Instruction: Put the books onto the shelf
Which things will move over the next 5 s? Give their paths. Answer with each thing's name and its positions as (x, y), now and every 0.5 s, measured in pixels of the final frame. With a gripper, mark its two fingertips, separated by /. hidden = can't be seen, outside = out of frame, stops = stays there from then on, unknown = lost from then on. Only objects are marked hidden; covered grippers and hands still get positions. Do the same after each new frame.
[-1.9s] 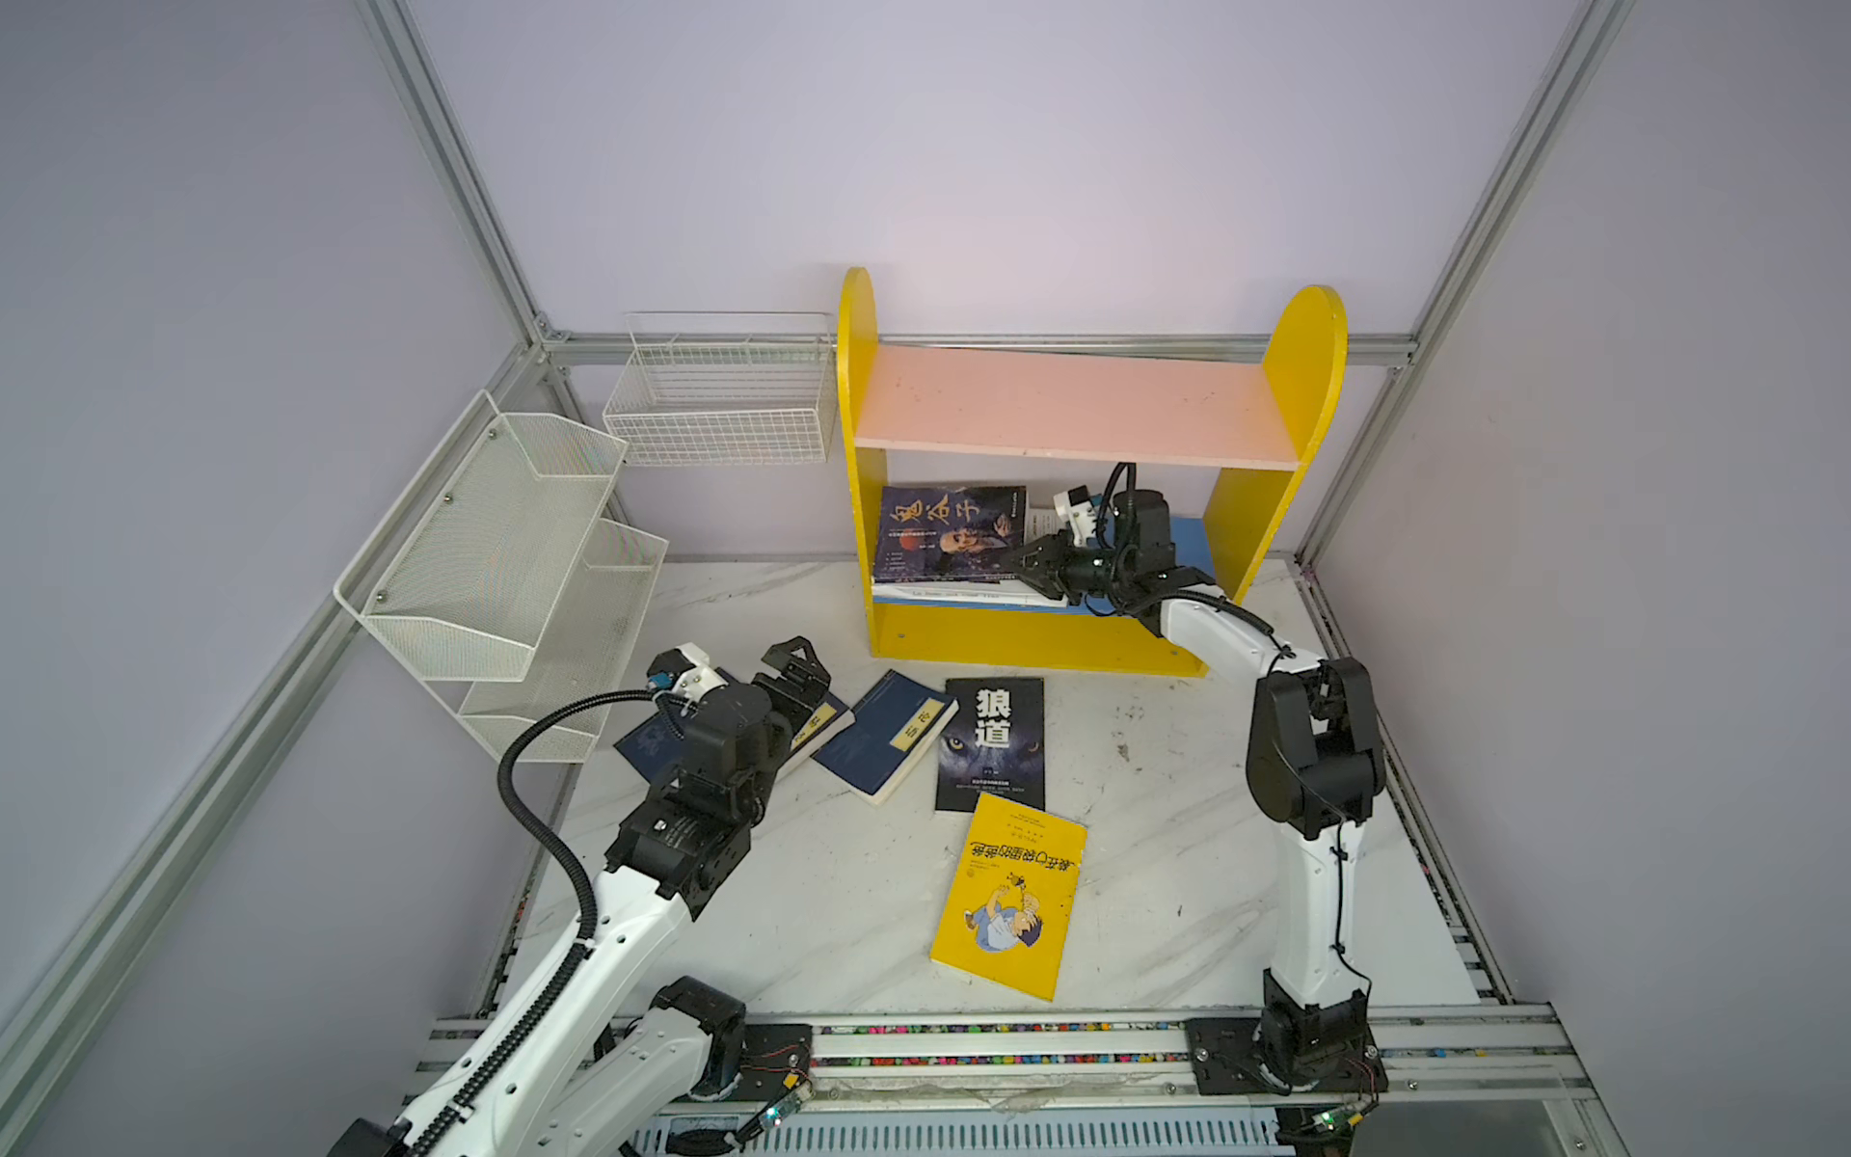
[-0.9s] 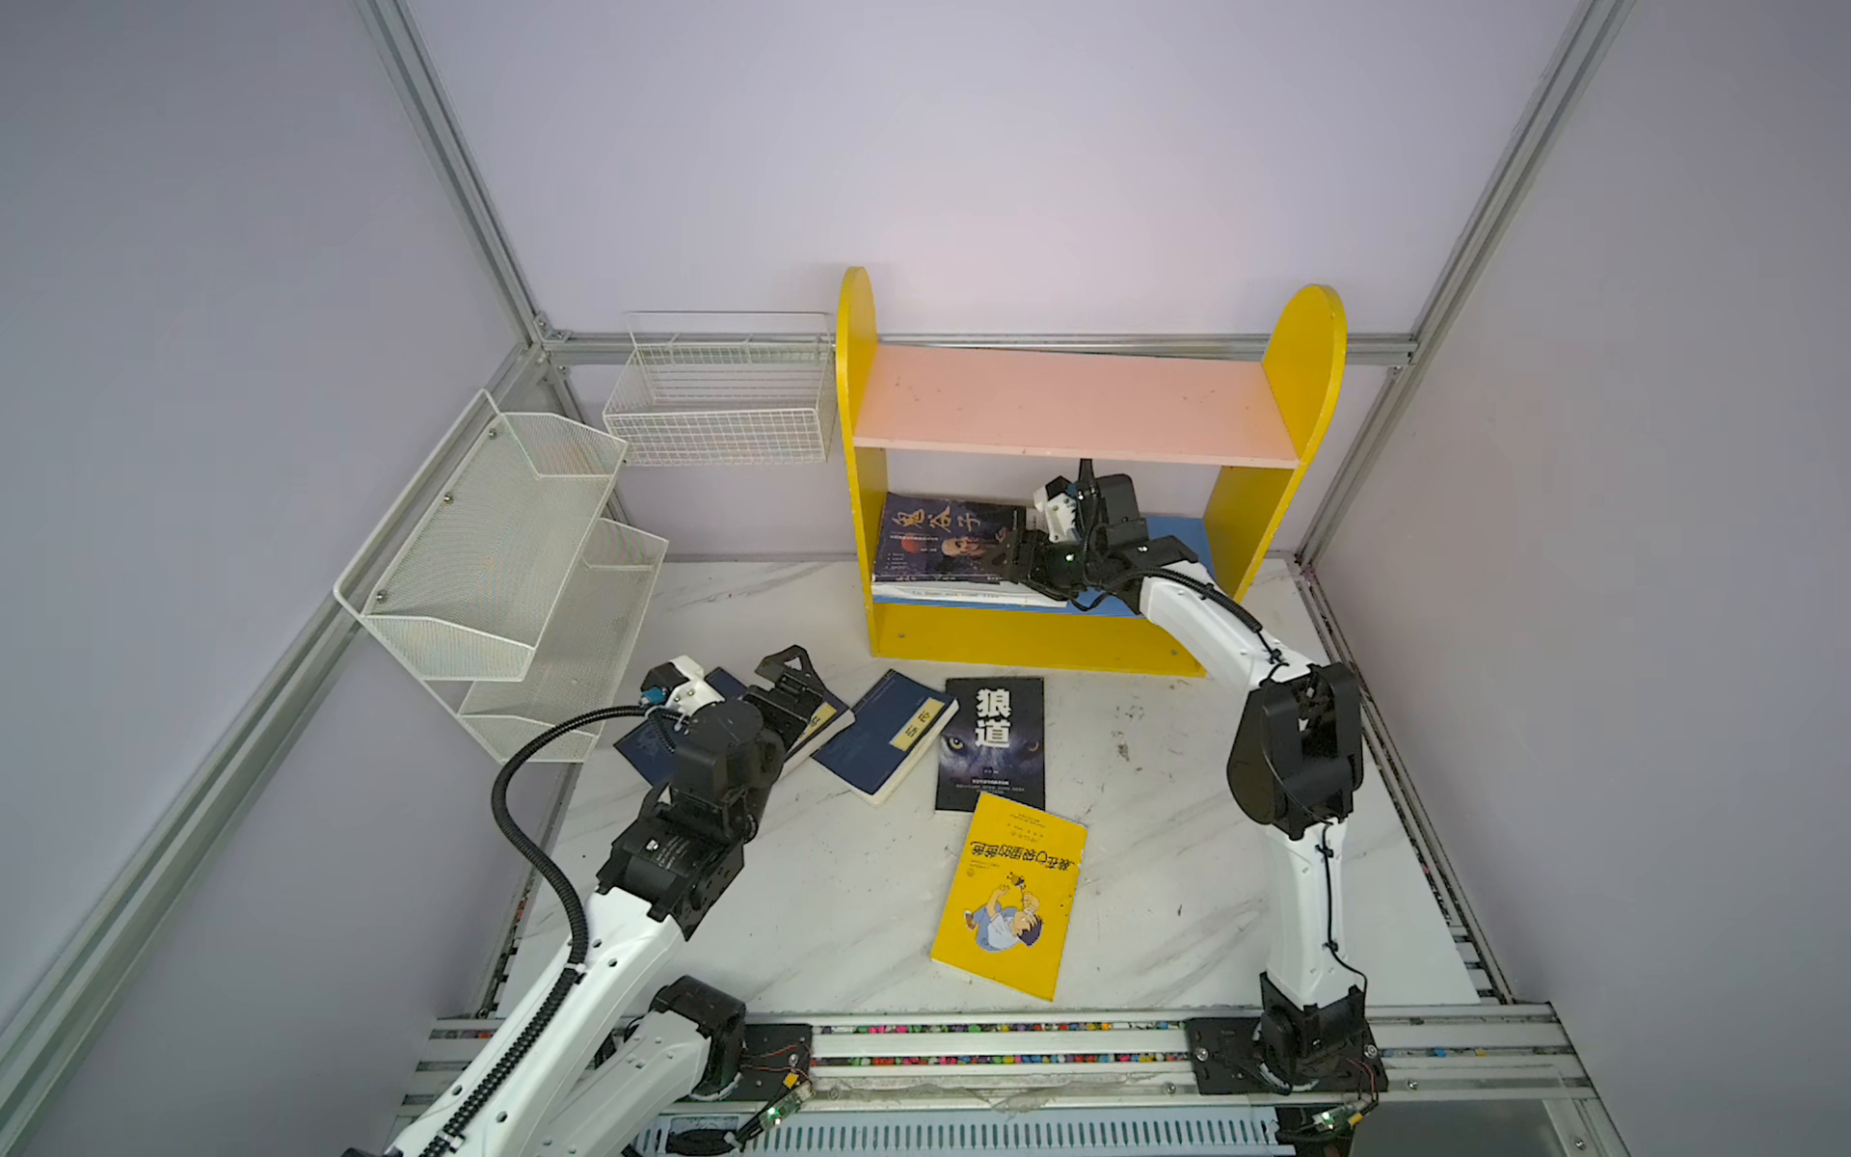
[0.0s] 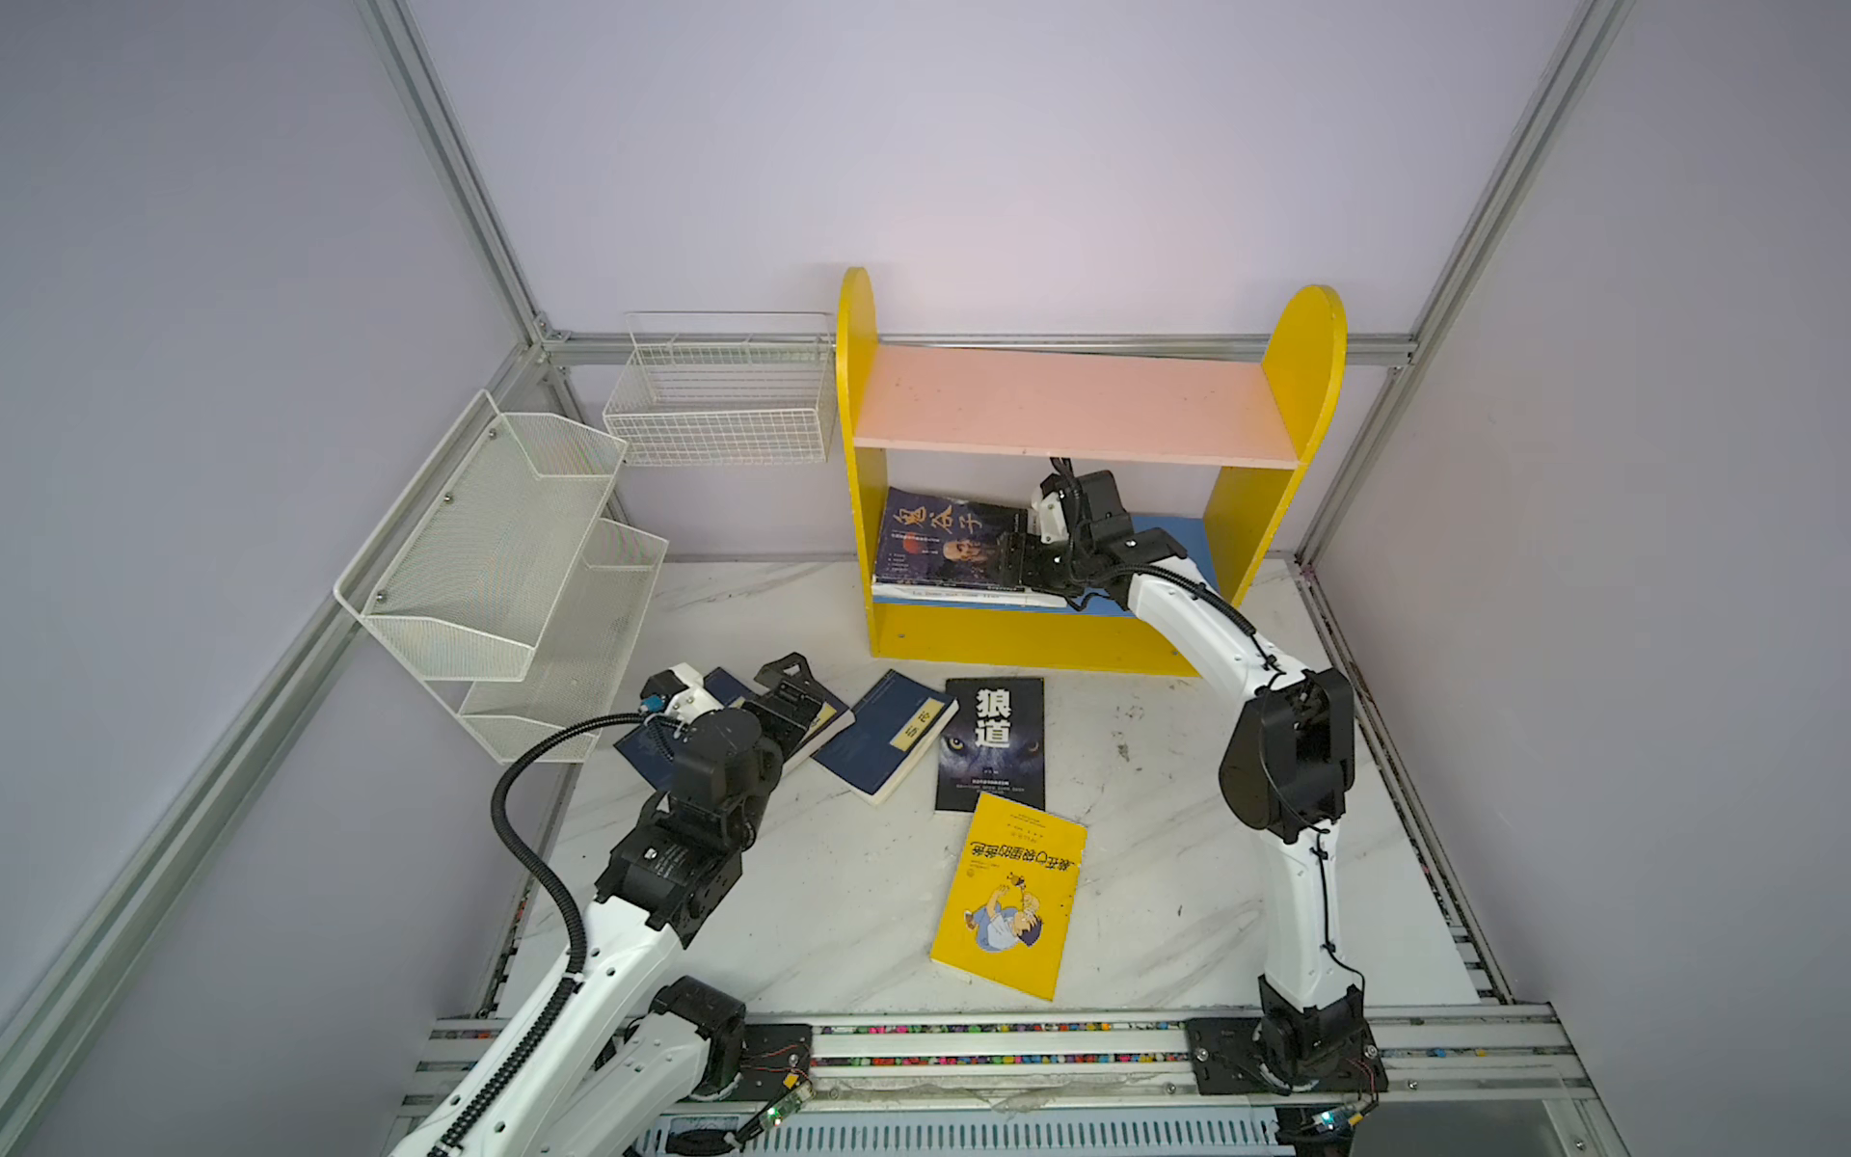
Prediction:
yellow book: (1009, 897) (1009, 897) (1009, 897) (1009, 897) (1009, 897) (1029, 873) (1038, 820) (1024, 743) (1020, 686) (1033, 659) (1040, 638)
robot's left gripper: (761, 713)/(801, 657) (832, 737)/(888, 701) (939, 841)/(1004, 837) (957, 852)/(1019, 845) (971, 856)/(1033, 844) (988, 843)/(1043, 823) (984, 825)/(1037, 802) (943, 788)/(997, 761) (963, 762)/(1010, 728) (993, 734)/(1025, 696) (1007, 677)/(1022, 657)
robot's right gripper: (988, 565)/(1029, 572) (1037, 600)/(1081, 604) (1073, 750)/(1115, 759) (1078, 844)/(1120, 855) (1056, 869)/(1089, 877) (1047, 802)/(1062, 811) (1054, 810)/(1062, 814) (1052, 708)/(1057, 712) (1050, 639)/(1053, 645) (1081, 630)/(1082, 637) (1089, 611)/(1088, 617)

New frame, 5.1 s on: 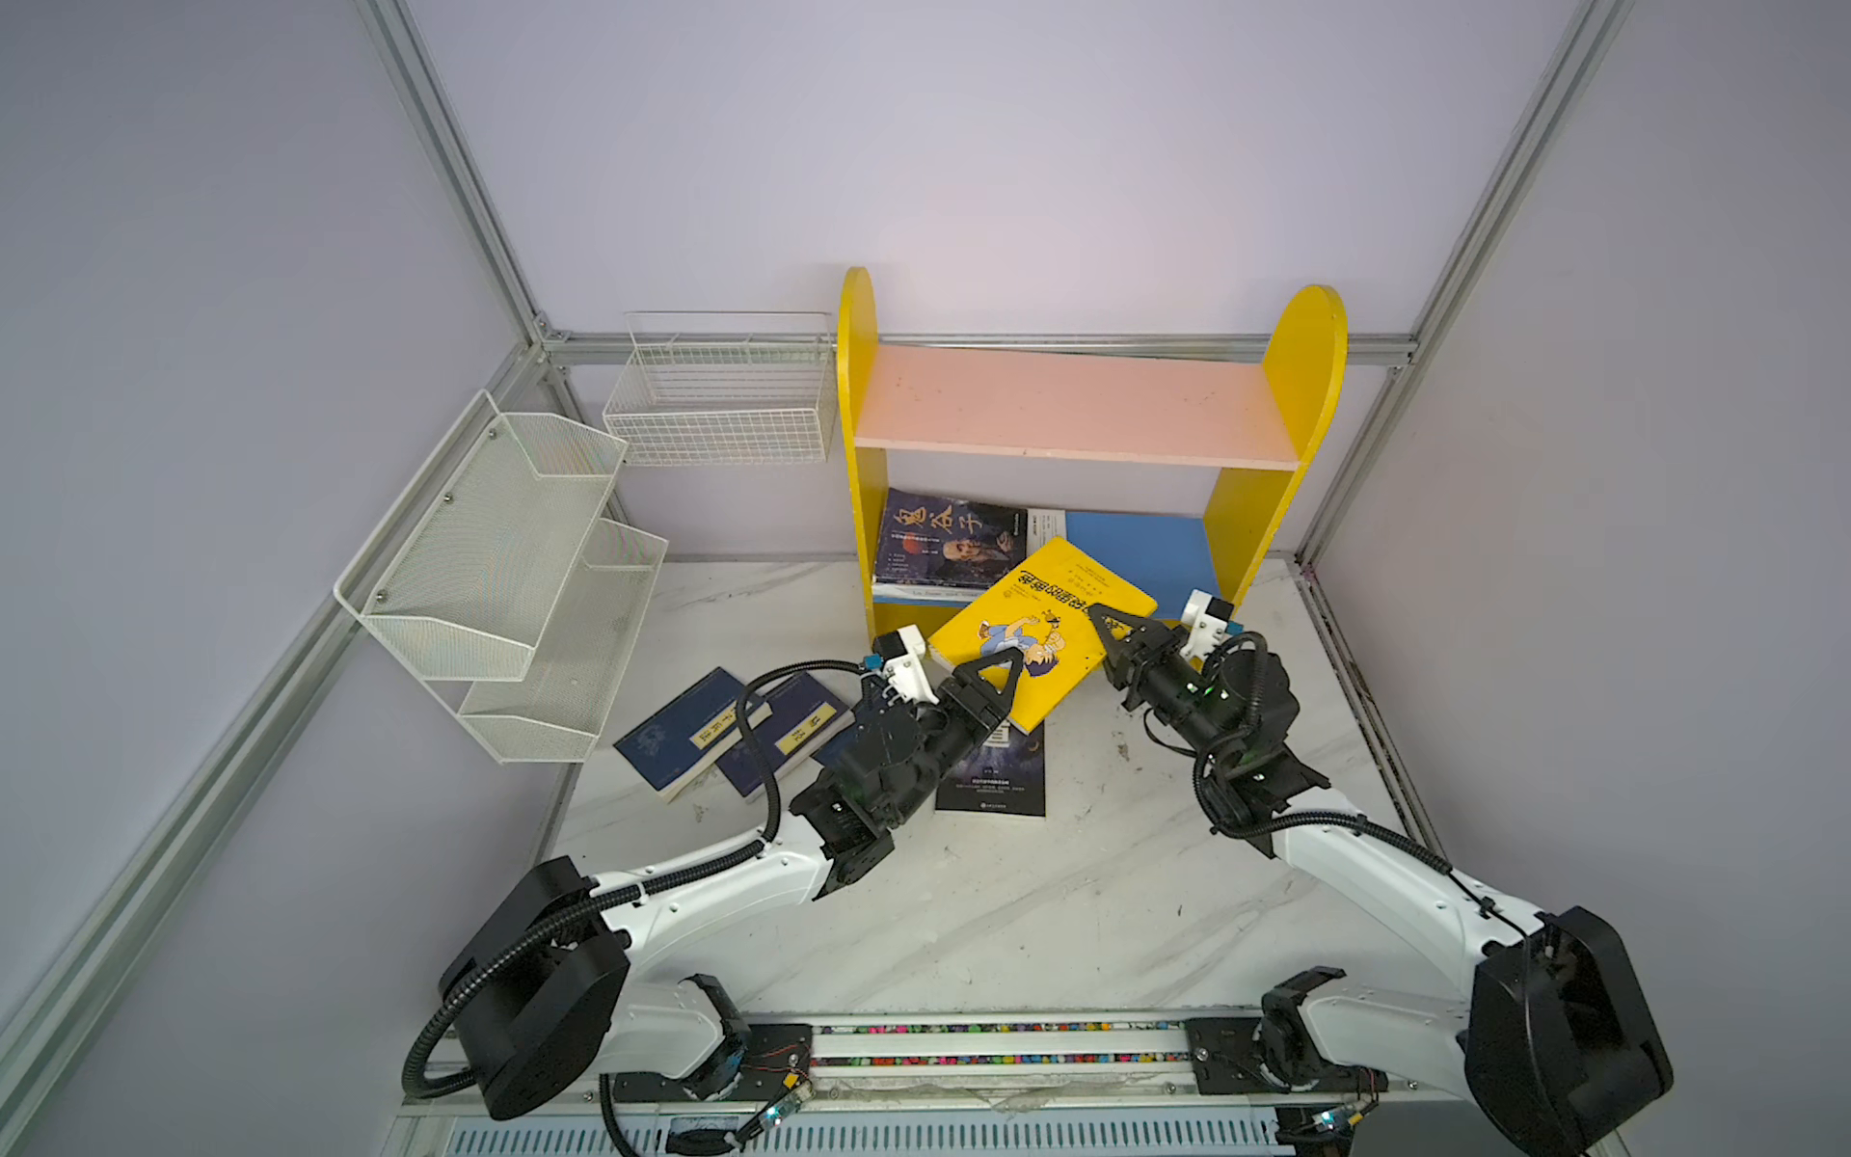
yellow book: (1041, 633) (1030, 631) (983, 636) (989, 639) (997, 639) (1002, 636) (1006, 613) (999, 565) (971, 535) (956, 524) (950, 524)
robot's left gripper: (1007, 667)/(1020, 652) (996, 652)/(1001, 648) (944, 646)/(949, 642) (949, 645)/(953, 641) (963, 637)/(966, 633) (967, 635)/(969, 632) (956, 623)/(963, 611) (837, 606)/(879, 575) (785, 626)/(835, 592) (787, 640)/(837, 605) (784, 641)/(833, 606)
robot's right gripper: (1091, 609)/(1090, 616) (1083, 609)/(1081, 636) (1087, 612)/(1085, 635) (1079, 631)/(1076, 649) (1071, 653)/(1074, 674) (1072, 656)/(1070, 669) (1078, 633)/(1076, 639) (1078, 558)/(1078, 564) (1035, 534)/(1038, 539) (1009, 529)/(1012, 533) (1000, 537)/(1003, 541)

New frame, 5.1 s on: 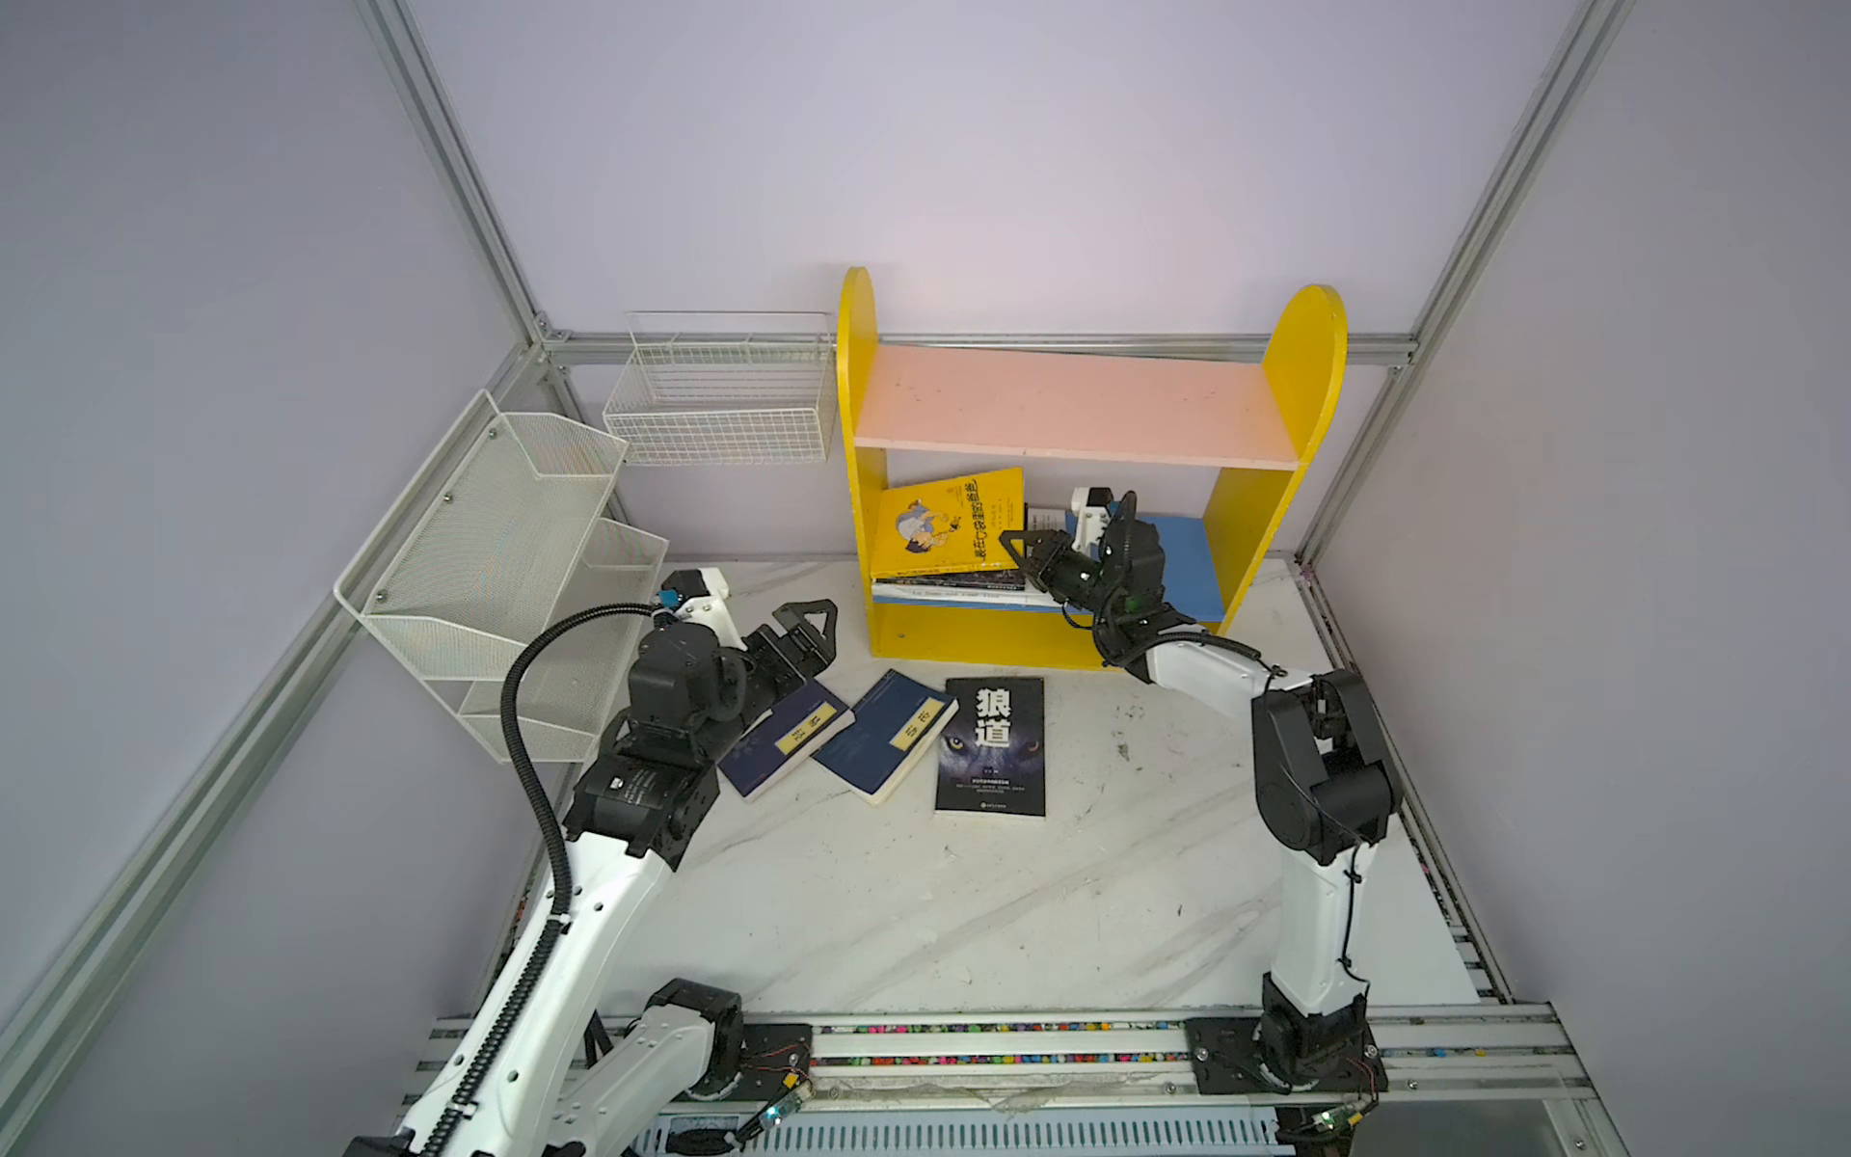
navy book 3: (885, 735) (885, 735) (885, 735) (885, 735) (885, 735) (885, 735) (885, 735) (869, 729) (834, 717) stops
robot's left gripper: (784, 642)/(833, 607) (784, 648)/(832, 611) (782, 648)/(830, 610) (774, 657)/(822, 621) (804, 685)/(851, 650) (869, 736)/(918, 704) (917, 760)/(964, 733) (931, 748)/(976, 724) (879, 721)/(927, 695) (944, 746)/(988, 726) (981, 700)/(998, 676)
robot's right gripper: (999, 536)/(1003, 541) (990, 537)/(1007, 549) (975, 546)/(1017, 554) (980, 550)/(1035, 554) (1016, 558)/(1072, 563) (1046, 671)/(1094, 689) (1006, 719)/(1048, 733) (980, 728)/(1022, 737) (997, 729)/(1042, 735) (1015, 747)/(1042, 751) (1016, 729)/(1035, 733)

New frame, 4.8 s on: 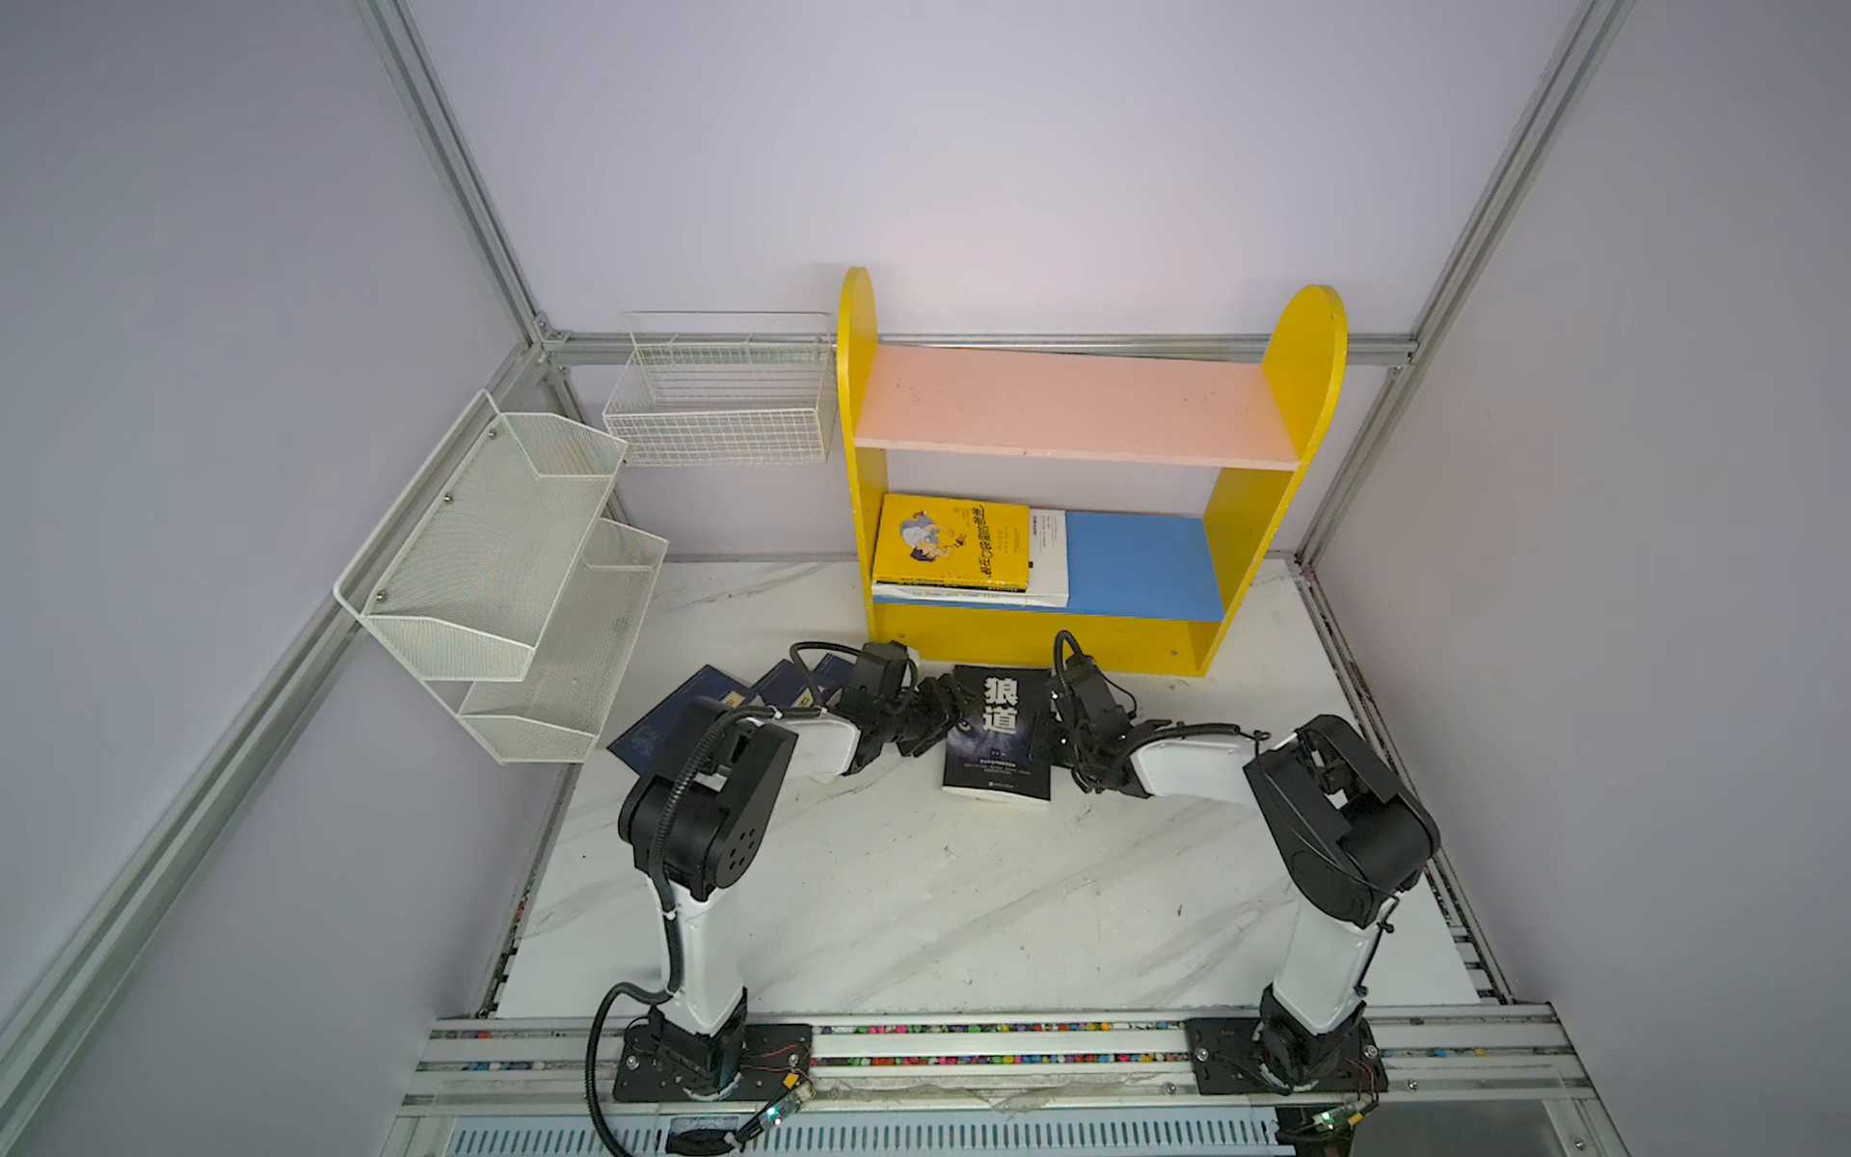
black book with white title: (998, 732) (1004, 700) (995, 697) (983, 694) (971, 700) (966, 700) (980, 723) (995, 662) (989, 565) (981, 524) (997, 527)
robot's left gripper: (958, 727)/(987, 701) (986, 688)/(999, 665) (975, 693)/(999, 674) (962, 697)/(983, 687) (941, 710)/(965, 702) (942, 703)/(948, 701) (947, 734)/(954, 732) (961, 659)/(967, 657) (961, 577)/(965, 571) (964, 544)/(968, 538) (982, 546)/(986, 541)
robot's right gripper: (1023, 736)/(1044, 740) (1004, 724)/(1023, 727) (995, 729)/(1014, 731) (992, 725)/(1010, 727) (992, 725)/(1010, 727) (989, 726)/(1007, 728) (1010, 649)/(1050, 672) (1081, 561)/(1113, 601) (1084, 583)/(1096, 624) (1023, 591)/(1024, 630) (1011, 569)/(1008, 585)

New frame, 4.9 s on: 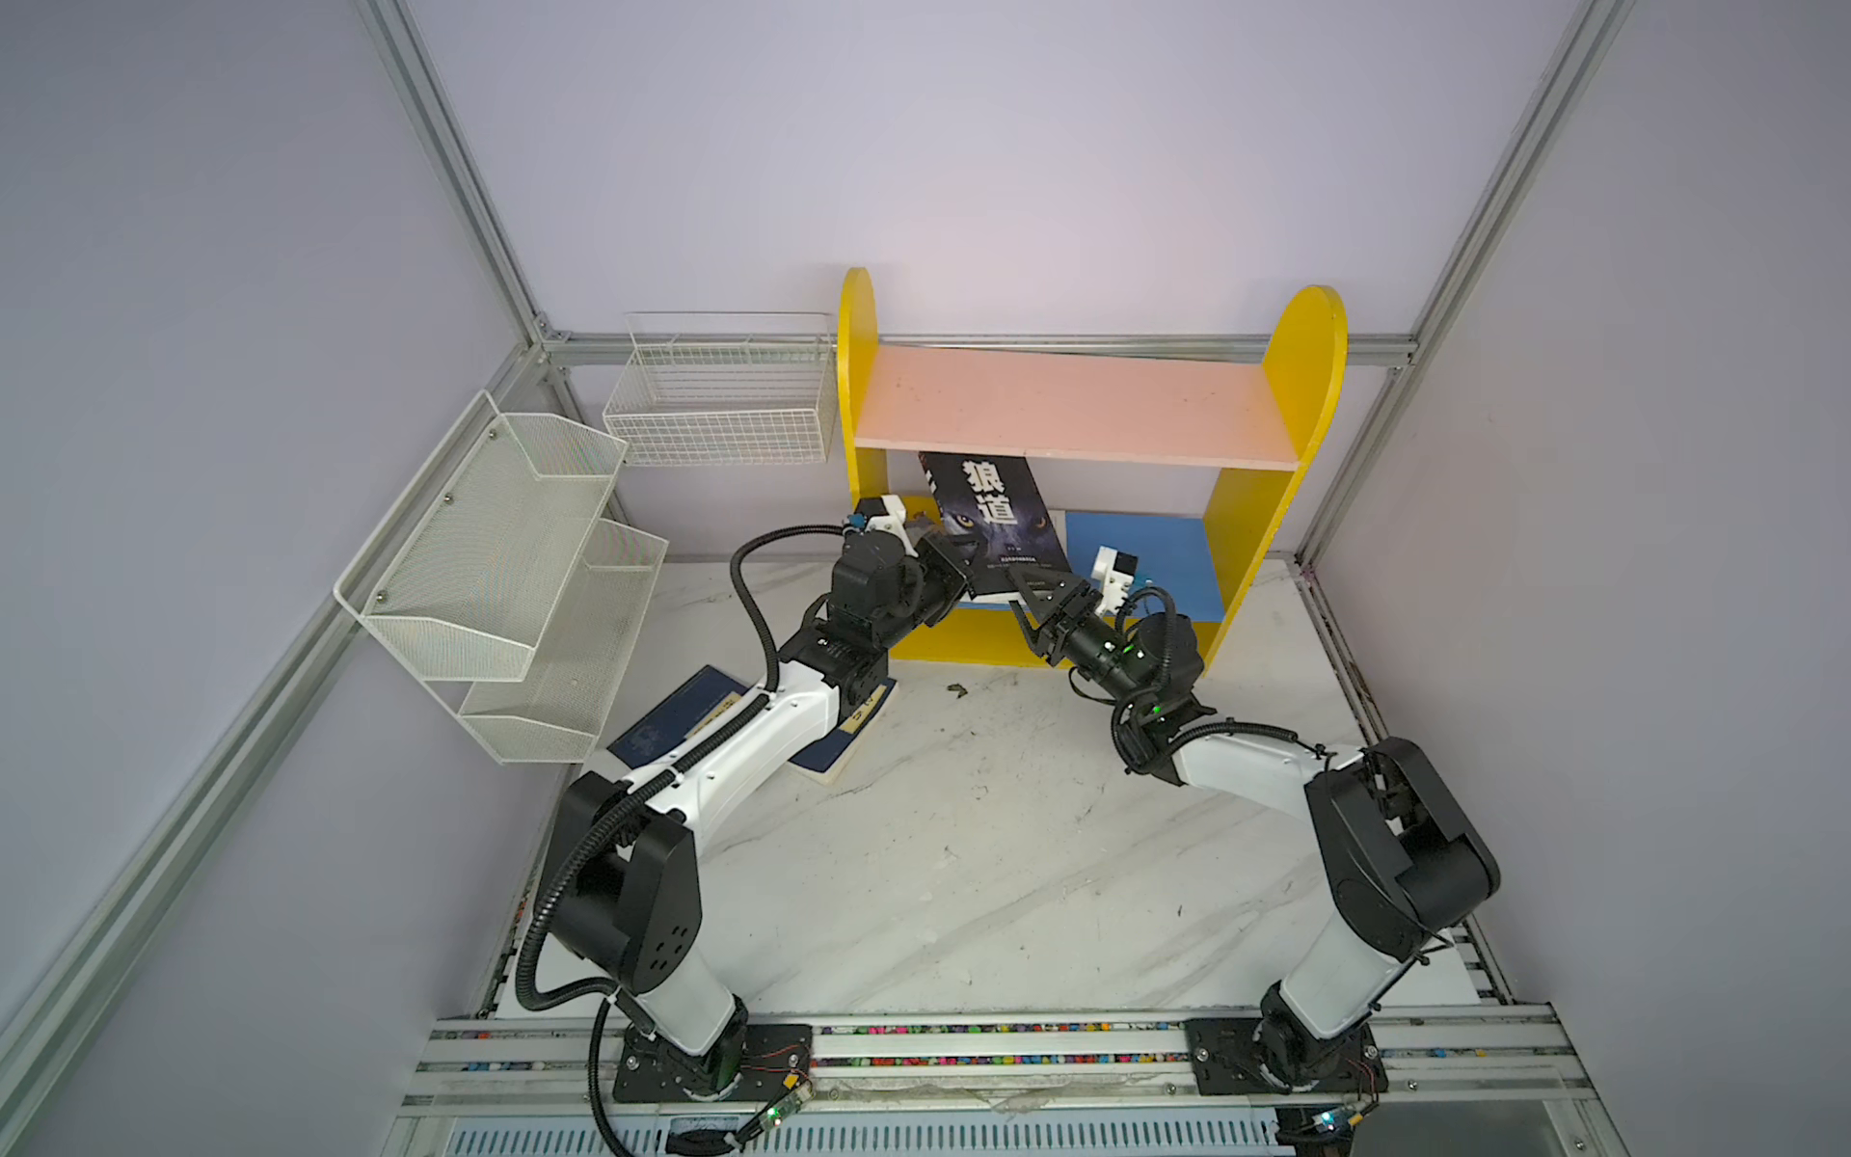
black book with white title: (995, 524) (1003, 543) (1012, 562) (1019, 559) (1019, 557) (1004, 558) (980, 526) stops
robot's left gripper: (981, 544)/(985, 538) (975, 552)/(992, 530) (937, 546)/(956, 513) (899, 542)/(923, 508) (926, 575)/(948, 543) (952, 546)/(954, 540) (931, 506)/(933, 500) (939, 512)/(941, 506) (949, 509)/(951, 503) (938, 520)/(947, 501) (808, 563)/(832, 515)
robot's right gripper: (1013, 567)/(1009, 589) (1027, 567)/(1026, 573) (1035, 603)/(1034, 611) (1061, 592)/(1060, 599) (1056, 588)/(1055, 595) (1049, 585)/(1048, 596) (1035, 585)/(1030, 614) (1028, 567)/(1015, 595) (1050, 553)/(1038, 576) (1038, 548)/(1037, 555) (1041, 529)/(1043, 535)

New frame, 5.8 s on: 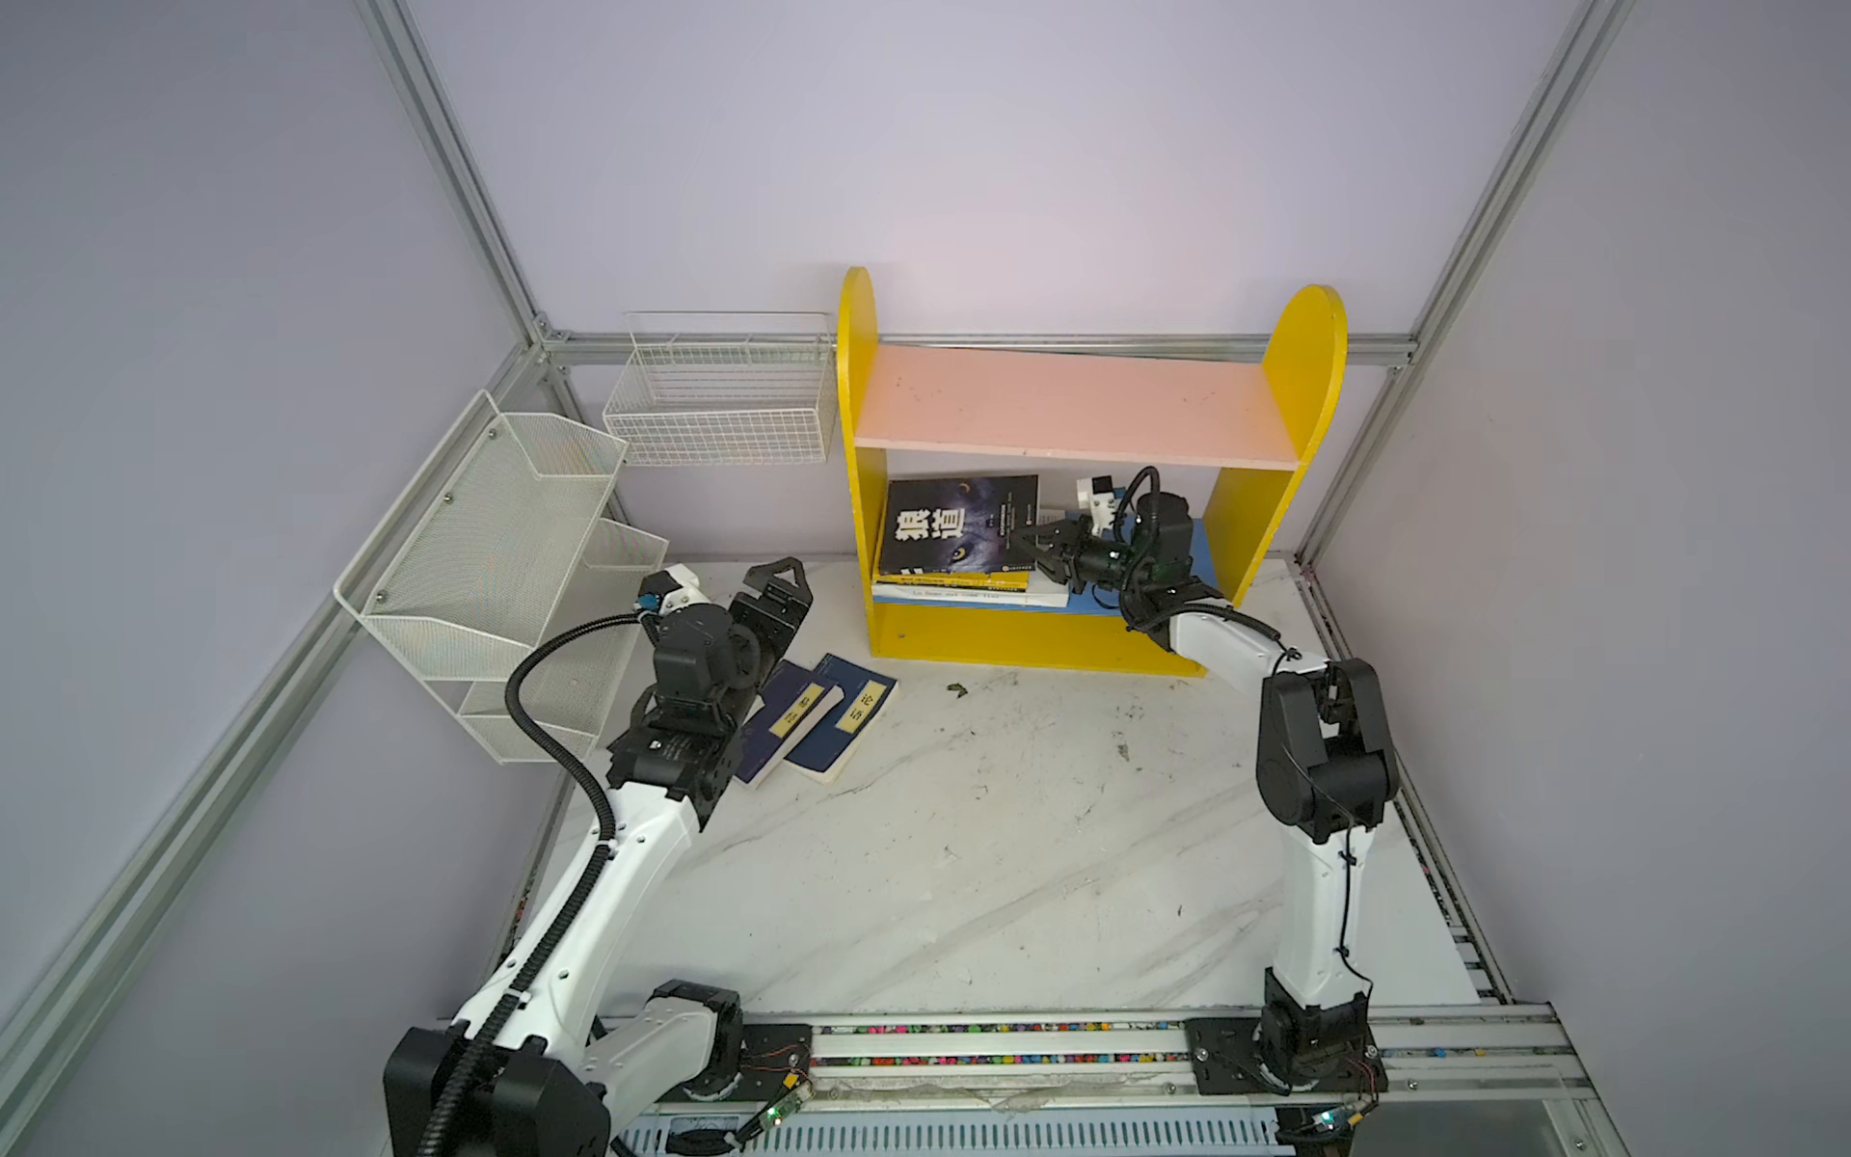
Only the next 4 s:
robot's left gripper: (769, 615)/(797, 562) (772, 617)/(800, 565) (777, 630)/(805, 577) (784, 630)/(812, 578) (793, 634)/(819, 581) (794, 637)/(821, 584) (794, 642)/(820, 589) (792, 647)/(818, 594) (782, 652)/(812, 597)
robot's right gripper: (1010, 536)/(1012, 541) (1005, 536)/(1007, 541) (1005, 538)/(1007, 545) (1006, 540)/(1009, 546) (1000, 538)/(1009, 548) (995, 543)/(1010, 554) (988, 539)/(1015, 553) (988, 535)/(1027, 548) (1010, 538)/(1056, 551)

